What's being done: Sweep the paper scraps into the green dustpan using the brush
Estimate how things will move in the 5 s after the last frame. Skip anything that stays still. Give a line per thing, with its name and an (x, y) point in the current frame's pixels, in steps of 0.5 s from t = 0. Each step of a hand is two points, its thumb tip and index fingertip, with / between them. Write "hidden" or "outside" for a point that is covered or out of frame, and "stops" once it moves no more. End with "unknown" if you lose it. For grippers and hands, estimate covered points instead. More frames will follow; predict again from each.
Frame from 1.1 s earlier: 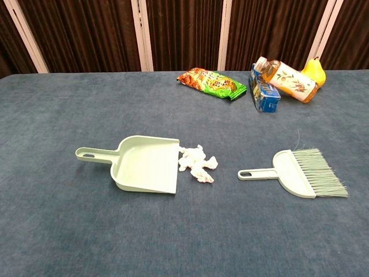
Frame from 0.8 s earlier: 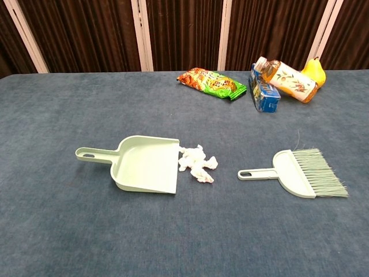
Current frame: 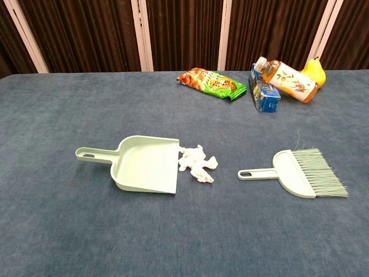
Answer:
green hand brush: (300, 174) (300, 174) (300, 174) (300, 174) (300, 174) (302, 175) (291, 164) (278, 149) (277, 139) (280, 137) (287, 137)
left robot hand: outside outside outside outside outside outside outside outside (19, 139)/(35, 97) (58, 156)/(75, 133) (83, 164)/(95, 148)
right robot hand: outside (352, 135)/(329, 97) (281, 164)/(265, 139) (257, 178)/(245, 156) (258, 182)/(250, 163) (262, 186)/(258, 172) (257, 163)/(255, 151) (255, 131)/(254, 118) (262, 116)/(263, 101) (269, 113)/(270, 97) (276, 111)/(277, 95)

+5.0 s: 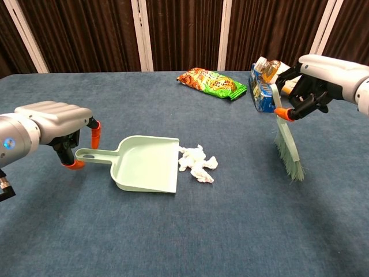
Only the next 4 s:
green dustpan: (140, 163) (140, 163) (141, 164) (150, 166) (158, 168) (159, 170) stops
green hand brush: (287, 137) (289, 138) (275, 146) (238, 154) (192, 142) (213, 127) (254, 120) (281, 114) (330, 114)
crumpled white paper scraps: (197, 163) (197, 163) (197, 164) (198, 164) (176, 167) (155, 171) (155, 173) stops
left robot hand: (83, 164)/(95, 148) (95, 165)/(104, 152) (98, 162)/(105, 150) (107, 164)/(114, 152) (115, 167)/(122, 155) (116, 168)/(123, 156) (106, 160)/(117, 136) (89, 147)/(106, 102) (41, 138)/(65, 76)
right robot hand: (276, 111)/(277, 95) (277, 113)/(278, 96) (259, 121)/(260, 106) (218, 129)/(219, 117) (179, 108)/(181, 98) (206, 93)/(209, 78) (250, 91)/(254, 71) (283, 86)/(287, 61) (332, 93)/(330, 79)

